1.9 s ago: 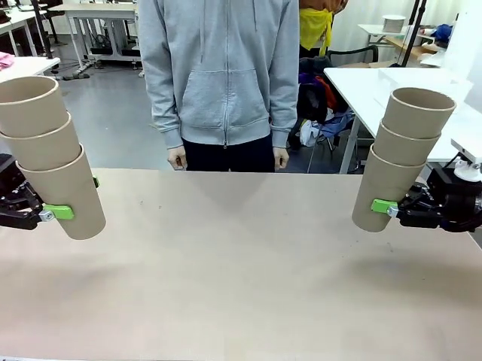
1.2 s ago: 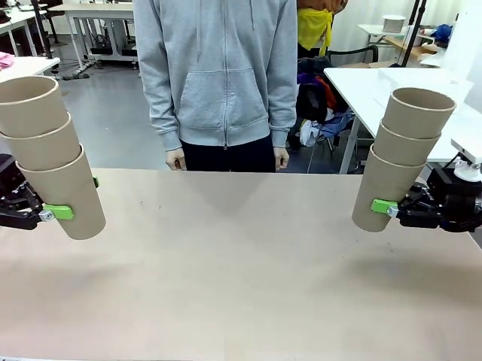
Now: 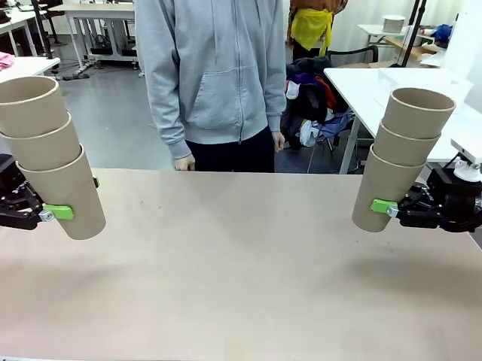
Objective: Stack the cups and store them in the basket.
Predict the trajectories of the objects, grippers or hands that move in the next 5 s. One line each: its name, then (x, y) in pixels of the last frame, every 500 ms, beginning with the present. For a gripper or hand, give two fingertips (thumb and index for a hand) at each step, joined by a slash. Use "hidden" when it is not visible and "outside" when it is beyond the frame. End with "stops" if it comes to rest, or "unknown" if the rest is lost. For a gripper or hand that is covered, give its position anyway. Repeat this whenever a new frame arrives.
white plastic basket: (422, 90) (422, 90) (422, 90) (422, 90) (422, 90) (422, 90) (422, 90) (408, 81) (386, 66) (374, 60) (374, 60)
hand on the left: (193, 170)/(185, 171) (214, 171)/(208, 174) (276, 160)/(270, 163) (311, 147)/(305, 149) (359, 116)/(358, 121) (423, 71)/(424, 82) (445, 70)/(462, 76) (431, 69)/(450, 74) (408, 56)/(415, 63) (392, 48)/(394, 56) (381, 45)/(385, 54)
hand on the right: (276, 150)/(280, 150) outside outside outside outside outside (383, 71)/(386, 82) (381, 62)/(380, 71) (368, 48)/(363, 53) (361, 38)/(363, 40) (365, 34)/(373, 35)

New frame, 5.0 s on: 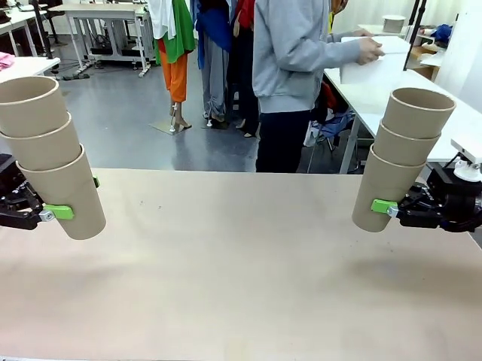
white plastic basket: (374, 60) (341, 83) (292, 99) (258, 117) (244, 165) (237, 199) (236, 209) (235, 211) (235, 211) (235, 208) (234, 205)
hand on the left: (381, 45)/(385, 54) (305, 65)/(309, 77) (230, 76)/(230, 92) (197, 90)/(198, 101) (166, 131)/(172, 145) (150, 162)/(158, 181) (147, 173)/(155, 195) (144, 174)/(154, 195) (145, 171)/(155, 191) (152, 159)/(160, 176) (160, 147)/(165, 162)
hand on the right: (365, 34)/(373, 35) (374, 50)/(384, 52) (346, 69)/(339, 80) (322, 92)/(318, 103) (326, 132)/(321, 145) (328, 161)/(321, 175) (327, 168)/(318, 183) (327, 170)/(318, 185) (328, 175)/(319, 189) (327, 190)/(316, 201) (326, 205)/(313, 214)

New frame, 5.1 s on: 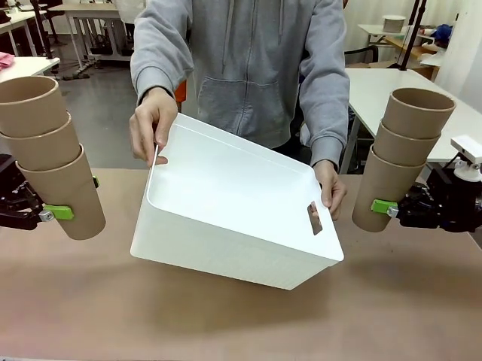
stack of beige cups: (401, 158) (383, 124) (307, 134) (266, 169) (254, 196) (241, 214) (236, 223) (236, 229) (238, 242) (240, 241) (256, 232)
white plastic basket: (235, 205) (235, 204) (234, 206) (233, 208) (233, 209) (233, 209) (232, 208) (229, 208) (230, 206) (231, 204) (245, 196)
hand on the left: (160, 146)/(166, 161) (163, 145)/(169, 159) (163, 149)/(169, 162) (162, 153)/(168, 164) (163, 155)/(169, 166) (164, 158)/(169, 167) (162, 158)/(167, 167) (157, 159)/(163, 168) (157, 158)/(165, 167) (158, 156)/(165, 165) (159, 153)/(168, 162)
hand on the right: (326, 205)/(313, 214) (327, 208)/(314, 215) (325, 211)/(312, 217) (324, 213)/(312, 221) (324, 214)/(312, 222) (324, 214)/(311, 222) (322, 213)/(310, 220) (319, 212)/(307, 216) (320, 210)/(307, 213) (322, 208)/(308, 211) (338, 186)/(325, 192)
robot's right gripper: (361, 183)/(370, 203) (352, 152)/(362, 173) (302, 170)/(303, 195) (279, 191)/(276, 217) (272, 213)/(269, 237) (257, 230)/(255, 255) (257, 229)/(256, 257) (257, 217)/(255, 244) (292, 154)/(295, 179) (378, 107)/(391, 122) (422, 111)/(441, 126)

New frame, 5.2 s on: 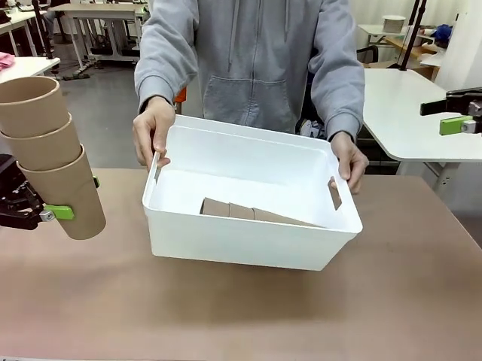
stack of beige cups: (54, 156) (54, 156) (54, 156) (54, 156) (59, 147) (95, 105) (179, 93) (224, 134) (233, 165) (239, 178) (246, 191)
stack of beige cups: (262, 228) (266, 223) (269, 219) (263, 224) (227, 237) (221, 239) (218, 240) (218, 243) (218, 244) (220, 243) (222, 242)
white plastic basket: (250, 193) (252, 191) (255, 190) (256, 193) (248, 197) (242, 198) stops
hand on the left: (159, 151)/(169, 161) (159, 155)/(170, 165) (157, 162)/(170, 173) (156, 184)/(169, 198) (150, 194)/(162, 205) (145, 196)/(158, 207) (142, 198)/(155, 209) (143, 200)/(155, 211) (143, 202)/(154, 214) (144, 201)/(156, 212) (146, 199)/(158, 210)
hand on the right: (345, 178)/(332, 185) (349, 167)/(337, 176) (350, 153)/(340, 163) (346, 140)/(339, 152) (335, 140)/(330, 151) (329, 142)/(324, 152) (326, 144)/(321, 155) stops
robot's left gripper: (74, 212)/(97, 183) (74, 212)/(97, 183) (74, 212)/(97, 183) (74, 212)/(97, 183) (75, 210)/(98, 181) (108, 165)/(125, 139) (177, 152)/(181, 128) (210, 188)/(210, 160) (216, 203)/(216, 177) (223, 215)/(223, 190) (230, 222)/(229, 194)

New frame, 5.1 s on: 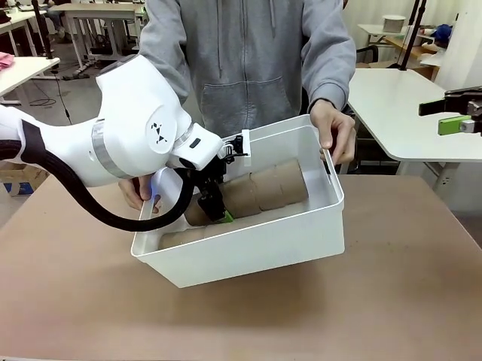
stack of beige cups: (247, 194) (242, 200) (238, 205) (238, 204) (232, 194) (232, 185) (235, 183) (236, 165) (237, 129) (238, 114) (250, 106)
stack of beige cups: (222, 241) (226, 240) (229, 238) (229, 236) (219, 223) (218, 212) (222, 211) (225, 190) (231, 145) (236, 127) (252, 118)
white plastic basket: (241, 202) (246, 201) (250, 200) (251, 200) (251, 192) (253, 185) (256, 183) (256, 165) (253, 127) (254, 110) (266, 102)
hand on the left: (146, 199)/(158, 210) (151, 197)/(163, 208) (155, 195)/(167, 207) (155, 190)/(167, 202) (152, 165)/(161, 179) (154, 148)/(162, 163) (157, 147)/(164, 162) (166, 130)/(171, 144) (182, 94)/(185, 106) (189, 82)/(191, 93) (203, 79)/(204, 89)
hand on the right: (326, 147)/(322, 157) (330, 146)/(325, 156) (333, 145)/(329, 156) (337, 147)/(332, 158) (345, 150)/(336, 162) (351, 150)/(340, 162) (354, 147)/(343, 159) (347, 131)/(338, 143) (329, 98)/(324, 110) (316, 82)/(312, 95) (318, 70)/(315, 82)
robot's left gripper: (230, 221)/(229, 194) (227, 207)/(226, 178) (193, 152)/(193, 128) (86, 99)/(98, 83) (32, 115)/(53, 98) (32, 121)/(53, 103) stops

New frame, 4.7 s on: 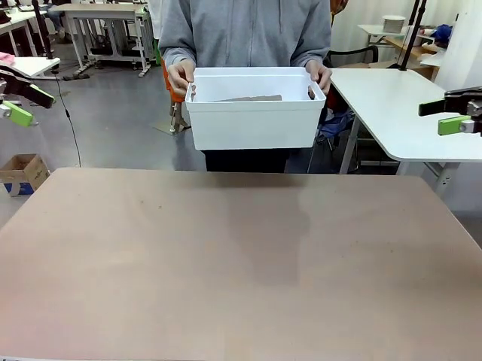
stack of beige cups: (239, 111) (258, 103) (303, 90) (353, 78) (384, 73) (393, 78) (398, 86) (403, 93) stops
stack of beige cups: (238, 123) (262, 114) (310, 99) (364, 81) (395, 75) (404, 81) (409, 89) (414, 97) stops
white plastic basket: (255, 108) (273, 99) (312, 86) (356, 69) (382, 65) (391, 72) (397, 80) (403, 89) stops
hand on the left: (191, 81)/(192, 92) (211, 77)/(212, 88) (270, 68)/(278, 80) (351, 58)/(353, 69) (394, 57)/(396, 67) (407, 64)/(410, 74) (415, 73)/(417, 83) (423, 82)/(425, 91) (401, 94)/(399, 102) (321, 132)/(317, 137) (303, 137)/(299, 143)
hand on the right: (314, 79)/(310, 91) (320, 64)/(318, 77) (339, 50)/(342, 61) (355, 35)/(363, 38) (360, 35)/(368, 36) outside outside outside outside outside outside

